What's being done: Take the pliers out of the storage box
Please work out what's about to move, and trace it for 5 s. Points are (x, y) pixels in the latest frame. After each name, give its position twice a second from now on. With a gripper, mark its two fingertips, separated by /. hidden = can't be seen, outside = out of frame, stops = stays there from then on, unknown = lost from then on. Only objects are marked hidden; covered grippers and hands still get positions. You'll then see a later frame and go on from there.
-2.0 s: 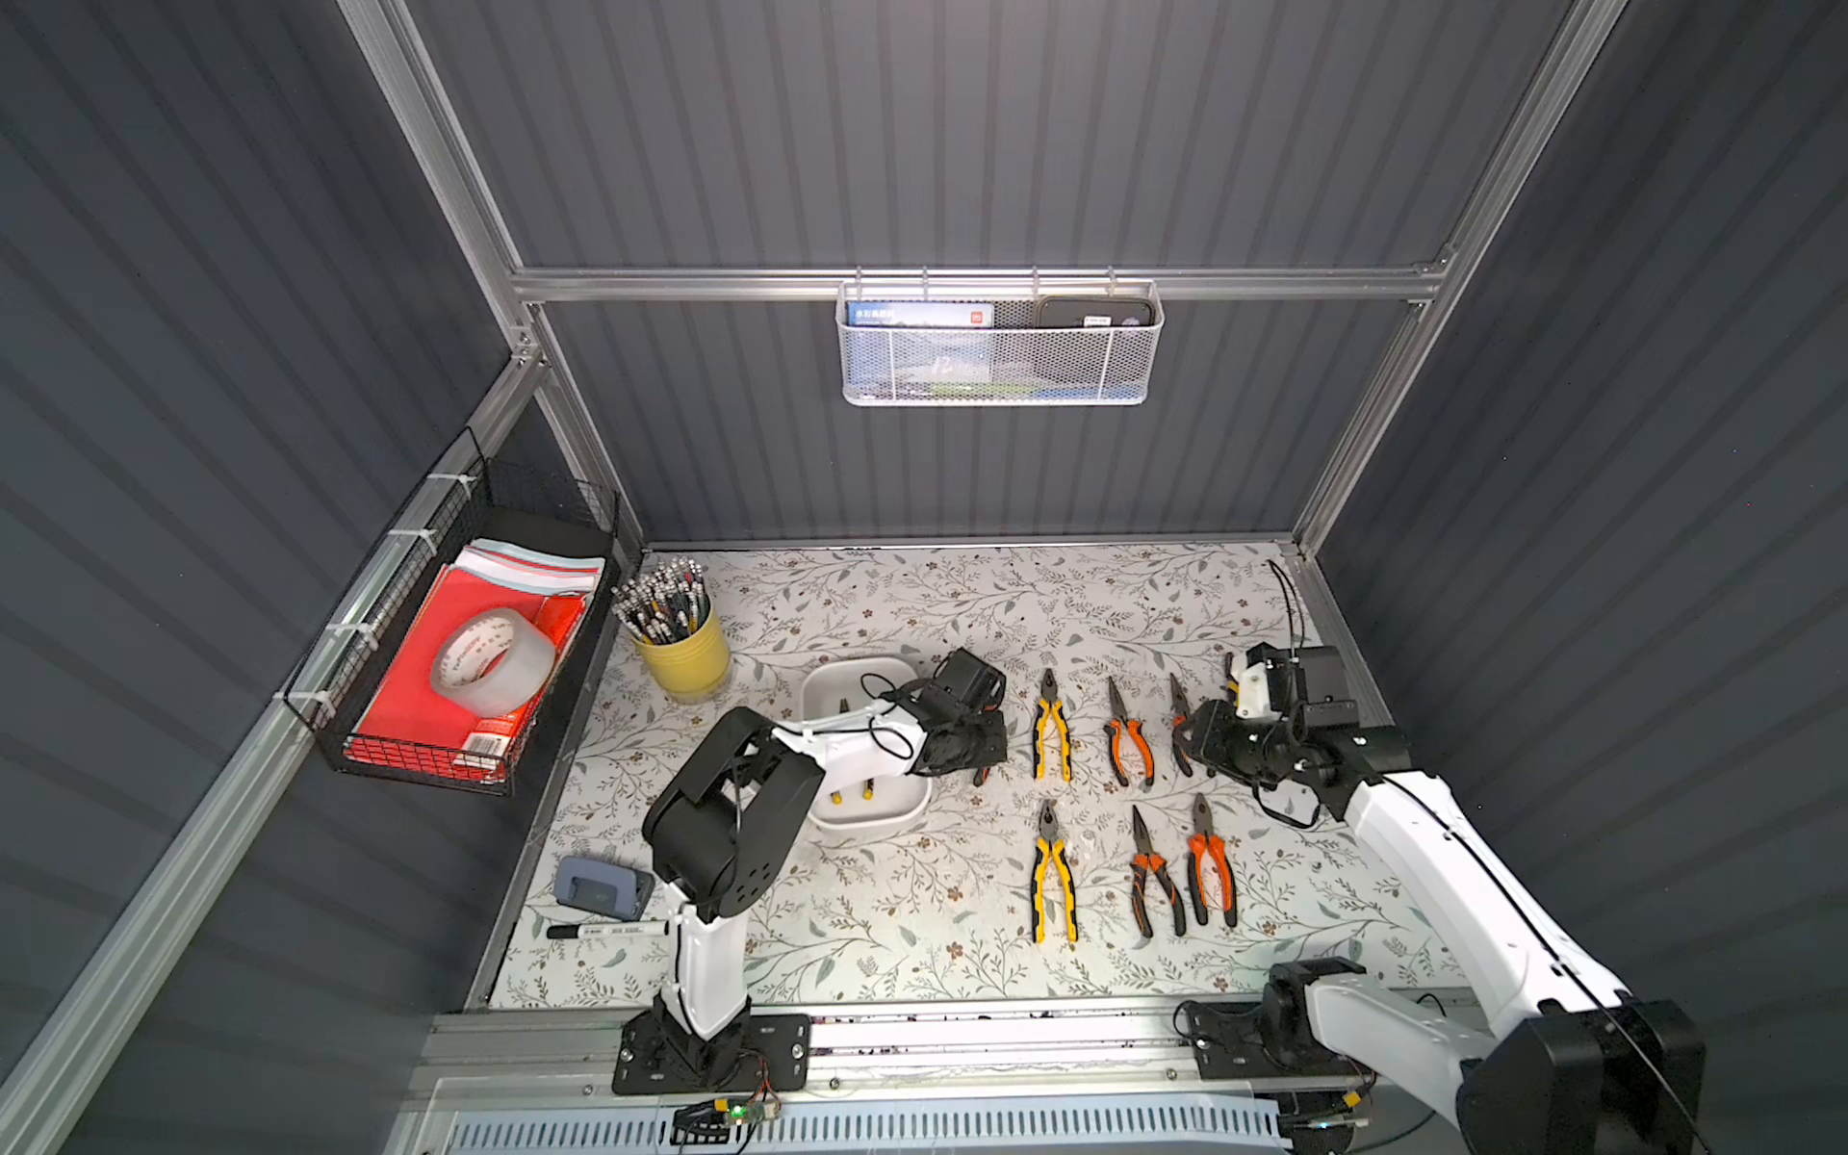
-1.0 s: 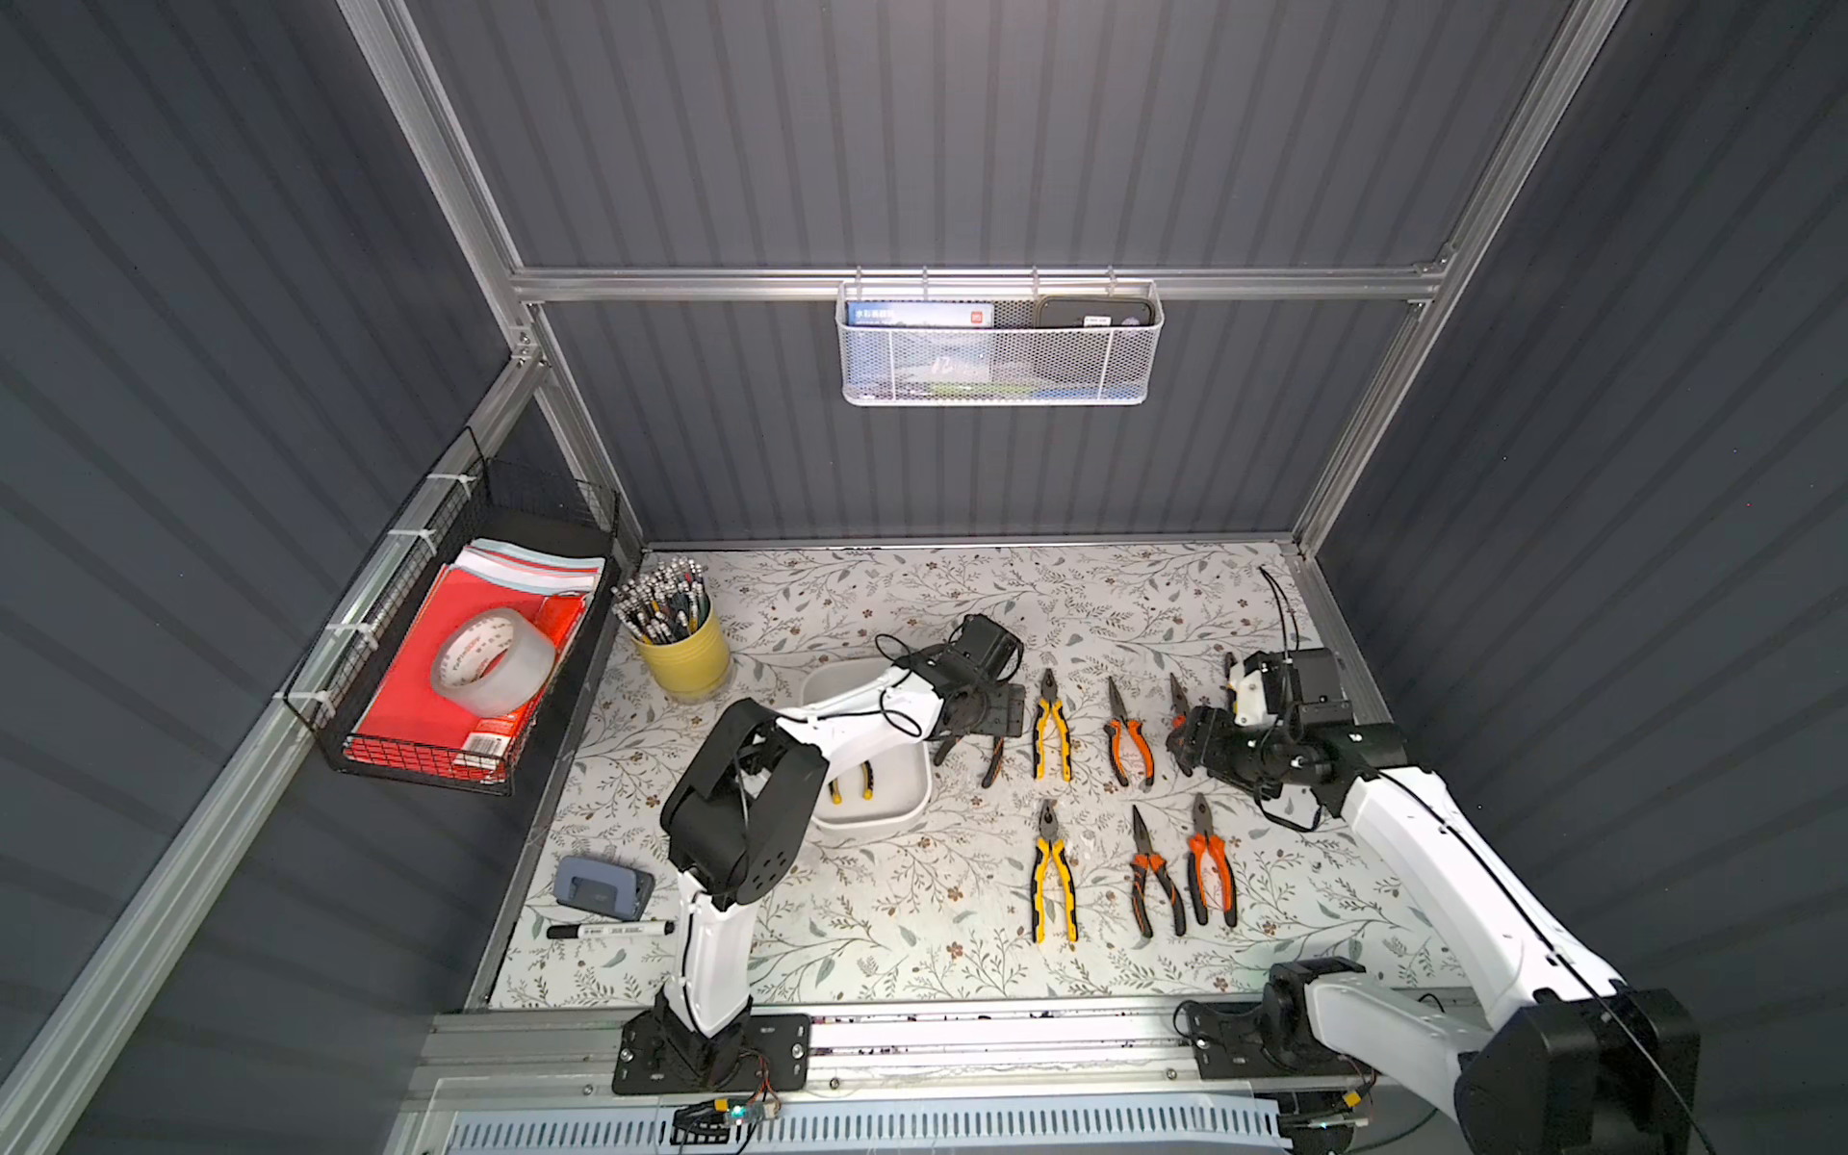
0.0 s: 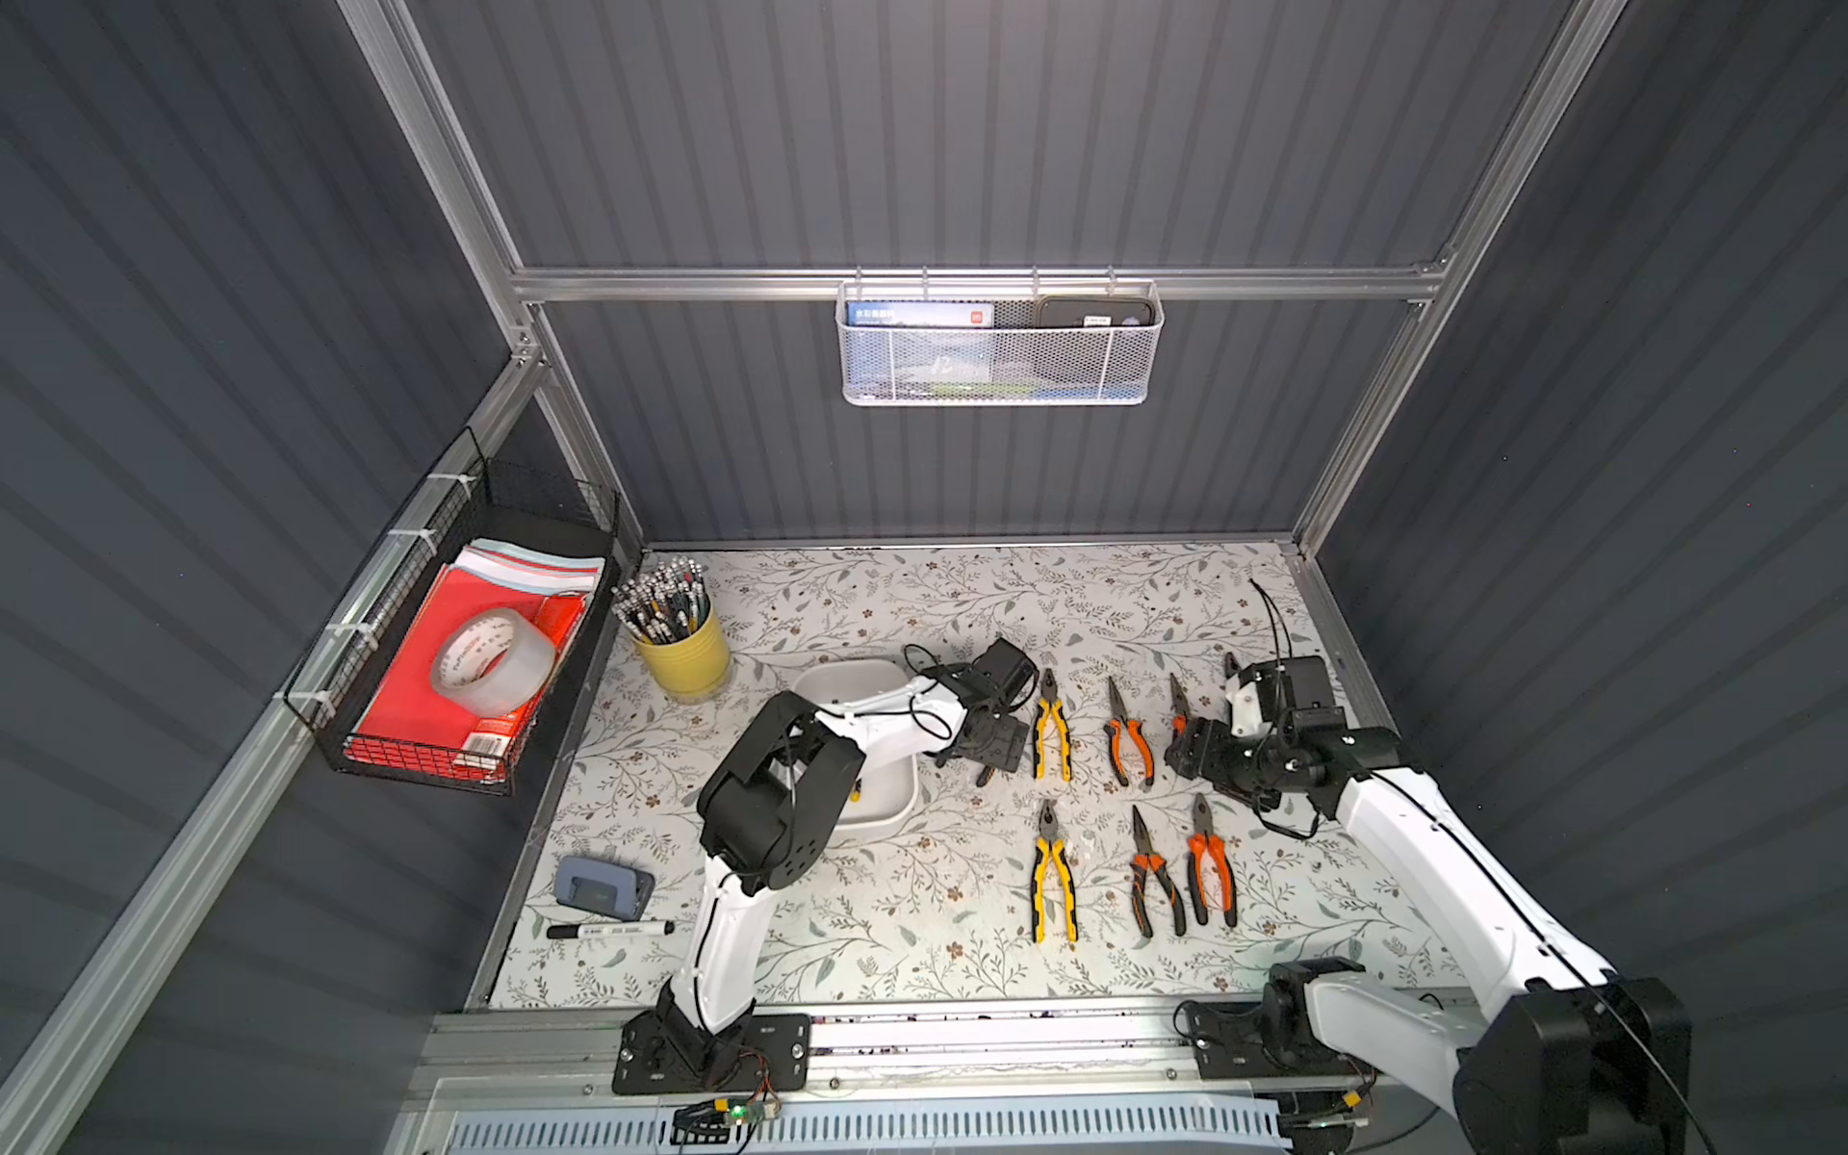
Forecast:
yellow and black long-nose pliers: (843, 759) (837, 757) (837, 757) (837, 757) (837, 757) (837, 757) (837, 757) (837, 757) hidden hidden (846, 676)
robot's left gripper: (953, 733)/(1009, 751) (969, 750)/(1006, 753) (966, 739)/(1021, 736) (934, 697)/(1002, 691) (878, 698)/(949, 687) (827, 723)/(899, 704) (809, 770)/(875, 750) (815, 788)/(875, 771) (831, 779)/(871, 768) (829, 769)/(870, 757) (835, 701)/(877, 687)

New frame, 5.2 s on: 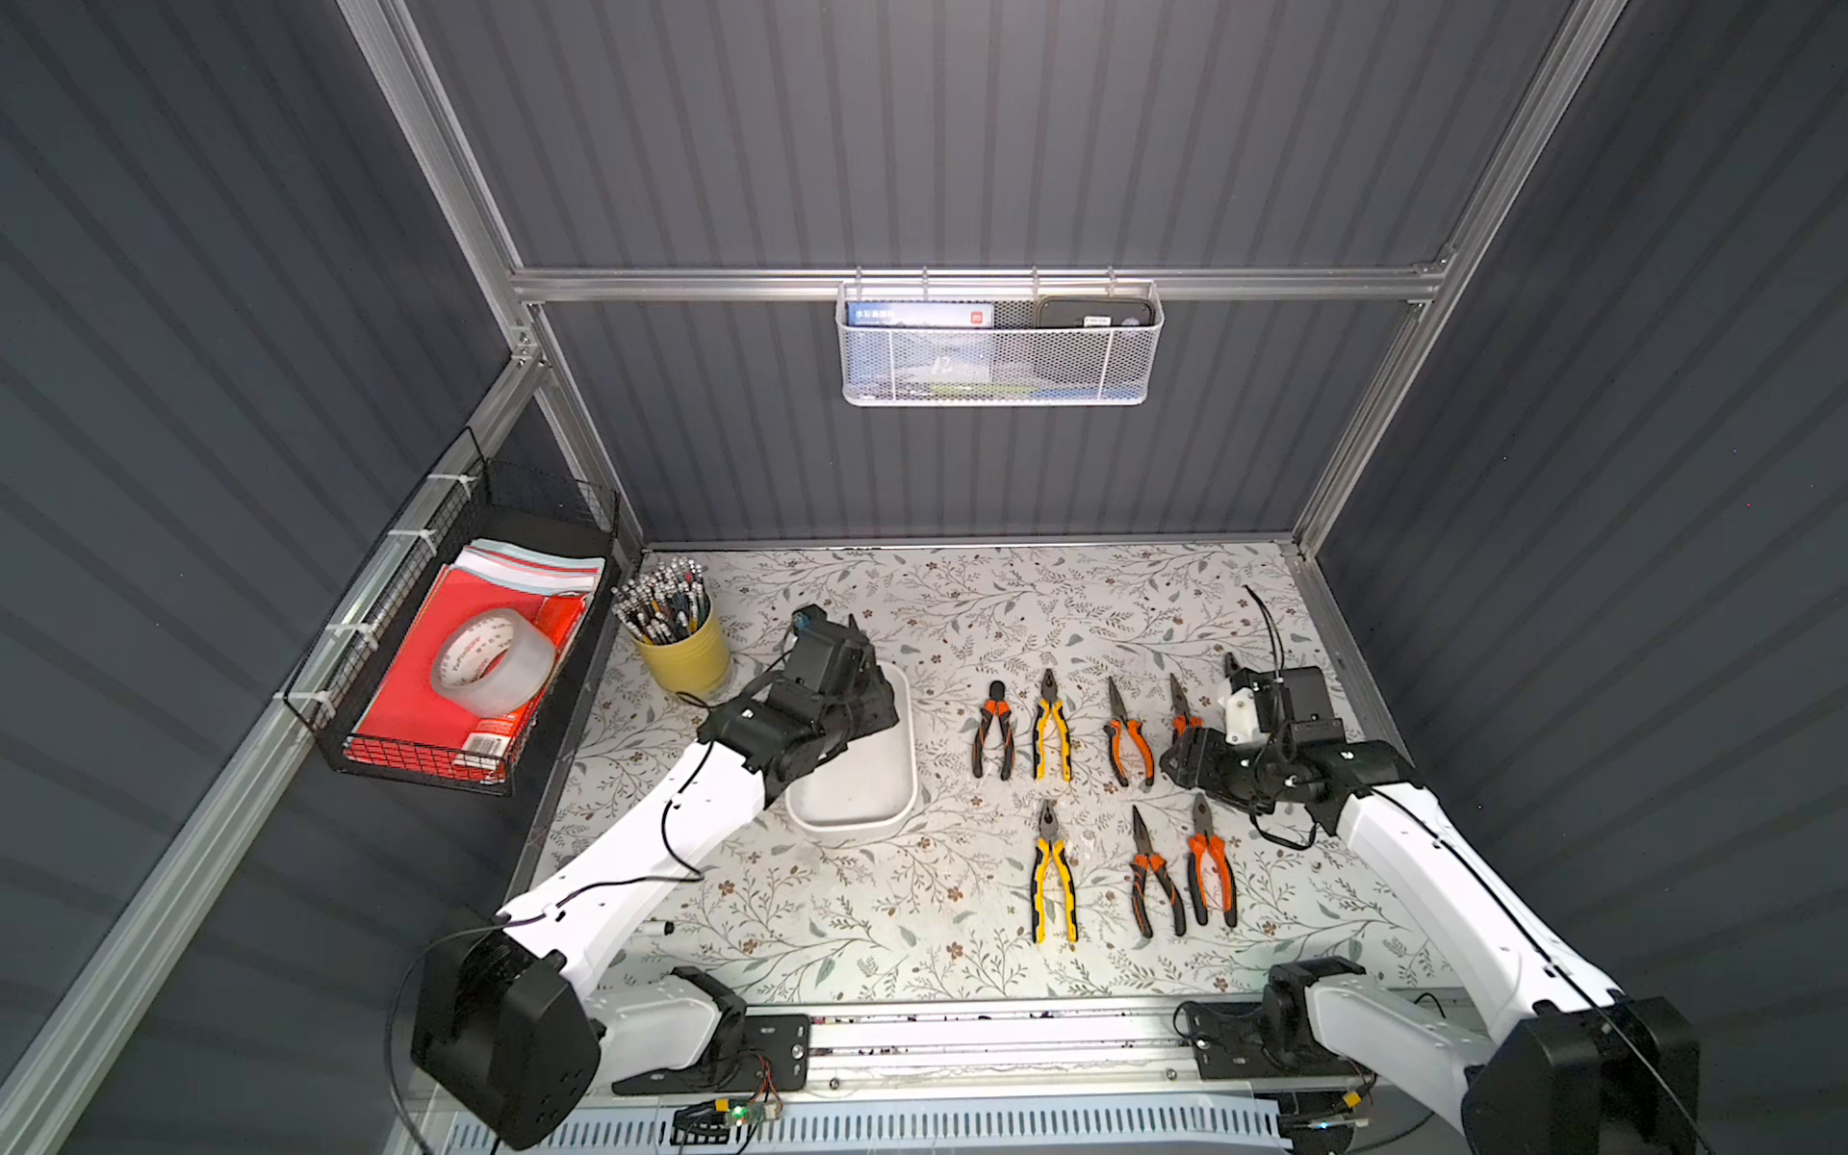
yellow and black long-nose pliers: (846, 676) (935, 731) hidden hidden (967, 863) stops
robot's left gripper: (850, 706)/(892, 691) (944, 791)/(989, 784) (967, 862)/(1013, 858) (954, 887)/(999, 883) (942, 885)/(999, 880) (949, 799)/(1029, 788) (824, 637)/(905, 627) (746, 580)/(826, 566) (642, 659)/(717, 631) (645, 680)/(718, 650) (668, 681)/(738, 657)
robot's right gripper: (1161, 762)/(1201, 778) (1161, 761)/(1202, 778) (1162, 761)/(1202, 778) (1161, 761)/(1202, 778) (1161, 761)/(1202, 778) (1166, 737)/(1208, 753) (1208, 619)/(1253, 618) (1228, 628)/(1305, 637) (1232, 695)/(1303, 713) (1195, 690)/(1262, 696) (1191, 687)/(1258, 691)

